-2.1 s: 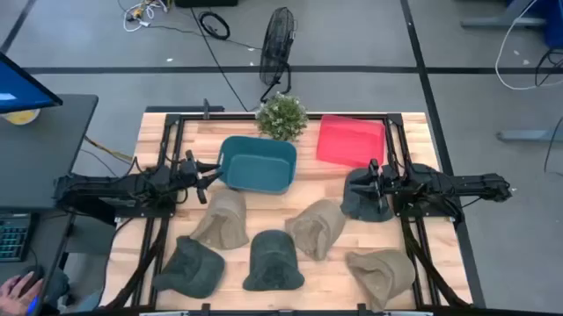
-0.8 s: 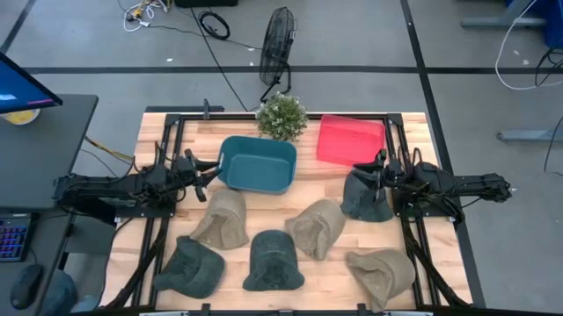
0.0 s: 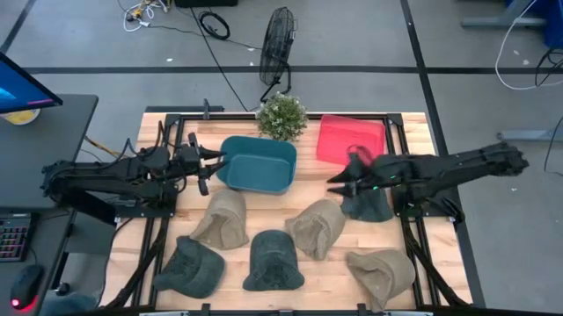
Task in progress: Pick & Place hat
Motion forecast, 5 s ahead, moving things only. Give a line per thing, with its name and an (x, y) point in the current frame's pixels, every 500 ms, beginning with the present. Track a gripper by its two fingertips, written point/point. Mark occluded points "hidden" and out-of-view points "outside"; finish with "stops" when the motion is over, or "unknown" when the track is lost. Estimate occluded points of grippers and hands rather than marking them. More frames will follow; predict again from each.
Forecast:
tan cap: (316, 228) (316, 228) (316, 228) (318, 224) (321, 206) (342, 150) (356, 134) (359, 137) stops
robot's right gripper: (326, 192)/(326, 184) (313, 220)/(313, 208) (316, 224)/(318, 211) (318, 214)/(318, 214) (323, 193)/(323, 193) (362, 127)/(362, 126) (373, 116)/(374, 115) (366, 128)/(366, 128) (361, 132)/(365, 129) (347, 147)/(352, 140) (347, 202)/(351, 195)

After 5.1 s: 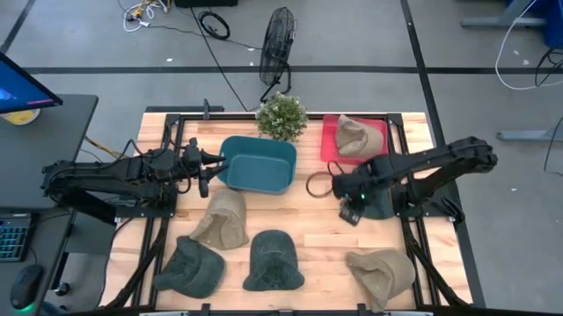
tan cap: (382, 276) (382, 276) (382, 276) (384, 275) (384, 275) (376, 230) (367, 173) (359, 129) (359, 132) (358, 135) (358, 137)
robot's left gripper: (227, 159)/(229, 166) (227, 159)/(229, 166) (234, 178)/(235, 184) (243, 193)/(243, 201) (246, 200)/(246, 208) (247, 198)/(246, 206) (247, 198)/(247, 205) (247, 198)/(247, 205) (247, 198)/(247, 205) (240, 199)/(240, 206) (218, 204)/(219, 212)
robot's right gripper: (351, 212)/(355, 206) (366, 259)/(372, 252) (376, 269)/(382, 262) (379, 269)/(385, 262) (381, 266)/(383, 263) (375, 219)/(375, 219) (370, 146)/(370, 146) (365, 123)/(365, 123) (364, 130)/(365, 130) (359, 134)/(363, 130) (323, 152)/(326, 146)

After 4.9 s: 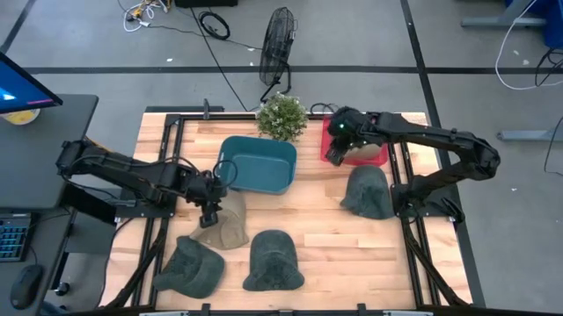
tan cap: (222, 221) (222, 221) (223, 222) (232, 223) (255, 220) (262, 207) (270, 194) (284, 179) (325, 155) (357, 136) (355, 135)
teal plastic bin: (257, 164) (257, 164) (257, 164) (257, 164) (257, 164) (258, 166) (259, 167) (261, 169) (266, 172) stops
robot's left gripper: (220, 203)/(221, 210) (215, 202)/(217, 215) (214, 205)/(216, 218) (225, 215)/(225, 215) (245, 211)/(245, 211) (264, 197)/(264, 197) (263, 191)/(263, 193) (252, 160)/(255, 169) (239, 150)/(244, 160) stops
robot's right gripper: (329, 146)/(332, 141) (310, 166)/(312, 158) (301, 174)/(303, 162) (287, 188)/(288, 177) (265, 214)/(263, 201) (268, 196)/(269, 184) (273, 189)/(274, 183) (290, 165)/(290, 165) (328, 128)/(328, 128) (373, 129)/(374, 129) (370, 138)/(373, 138)

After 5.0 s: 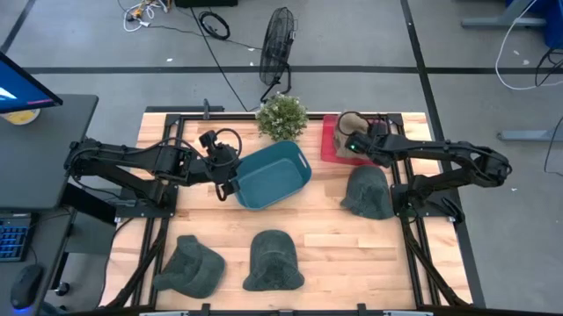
dark green cap: (368, 194) (368, 194) (368, 194) (368, 194) (368, 194) (368, 194) (368, 194) (368, 194) (366, 196) (344, 201) (300, 194)
robot's left gripper: (237, 151)/(242, 161) (231, 159)/(237, 169) (215, 172)/(222, 180) (218, 180)/(223, 187) (229, 190)/(232, 199) stops
robot's right gripper: (370, 138)/(373, 138) (356, 131)/(364, 129) (327, 138)/(333, 130) (309, 169)/(312, 159) (301, 199)/(302, 189) (307, 213)/(309, 203) (354, 197)/(357, 188) (366, 196)/(368, 186) (367, 189)/(370, 181) (352, 194)/(353, 194) (298, 182)/(298, 182)

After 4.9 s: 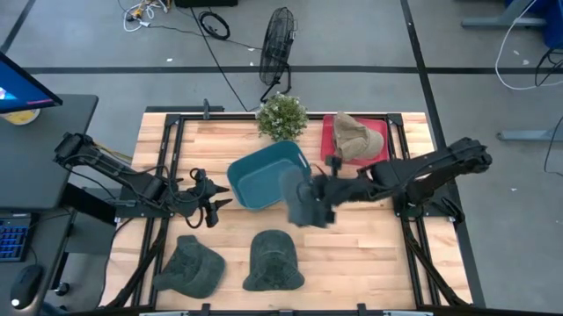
dark green cap: (304, 197) (281, 180) (281, 176) (278, 177) (273, 181) stops
dark green cap: (274, 262) (274, 262) (274, 262) (274, 262) (274, 262) (274, 262) (273, 261) (271, 250) (269, 196) (270, 181) (271, 180)
robot's right gripper: (309, 189)/(309, 188) (287, 169)/(287, 169) (291, 166)/(291, 166) (287, 166)/(292, 163) (276, 204)/(278, 198) (278, 253)/(276, 240) (275, 259)/(274, 247) (276, 244)/(276, 243) (280, 188)/(281, 188) (283, 165)/(284, 165) (282, 170)/(284, 169)

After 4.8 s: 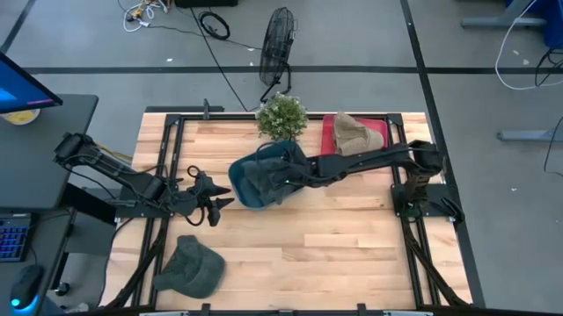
dark green cap: (190, 269) (190, 269) (190, 269) (190, 269) (190, 269) (203, 268) (234, 260) (262, 202) (268, 177) (268, 176) (271, 185)
robot's left gripper: (231, 191)/(234, 199) (232, 194)/(235, 202) (226, 211)/(227, 219) (194, 241)/(199, 246) (187, 268)/(193, 274) (200, 271)/(202, 273) (228, 266)/(228, 266) (267, 206)/(267, 207) (267, 172)/(268, 173) (266, 171)/(267, 171) (275, 189)/(276, 189)
robot's right gripper: (282, 170)/(283, 170) (280, 167)/(284, 164) (274, 169)/(279, 164) (273, 178)/(276, 171) (272, 178)/(276, 170) (272, 178)/(275, 170) (273, 178)/(277, 171) (290, 177)/(293, 169) (308, 153)/(313, 146) (291, 167)/(295, 159) (280, 166)/(282, 161)

